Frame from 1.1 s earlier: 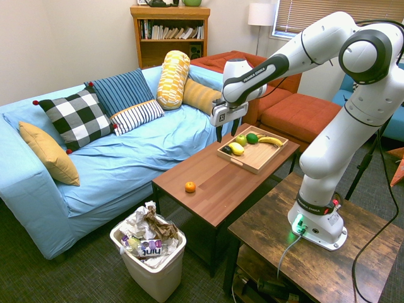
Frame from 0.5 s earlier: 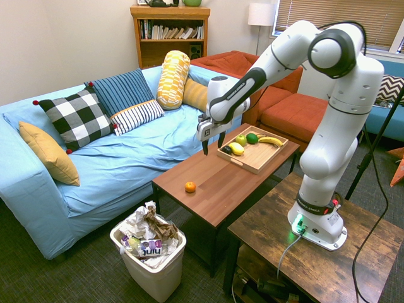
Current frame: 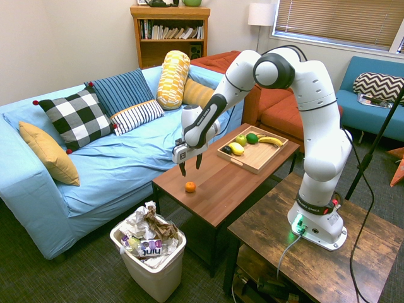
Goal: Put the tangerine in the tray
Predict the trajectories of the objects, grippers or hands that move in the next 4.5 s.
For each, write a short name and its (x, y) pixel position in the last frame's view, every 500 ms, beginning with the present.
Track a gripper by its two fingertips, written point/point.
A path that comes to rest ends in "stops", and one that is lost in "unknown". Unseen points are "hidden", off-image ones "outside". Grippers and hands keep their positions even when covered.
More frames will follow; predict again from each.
small orange tangerine: (190, 187) (190, 187) (190, 187) (190, 187) (193, 184) (214, 161) (235, 138) (251, 145) (253, 153) (253, 155)
robot gripper: (184, 176)/(198, 169) (181, 185)/(195, 178) (184, 189)/(197, 182) (185, 190)/(195, 183) (189, 187)/(197, 182) (210, 163)/(218, 159) (232, 140)/(239, 136) (247, 147)/(255, 143) (249, 156)/(257, 152) (249, 157)/(258, 153)

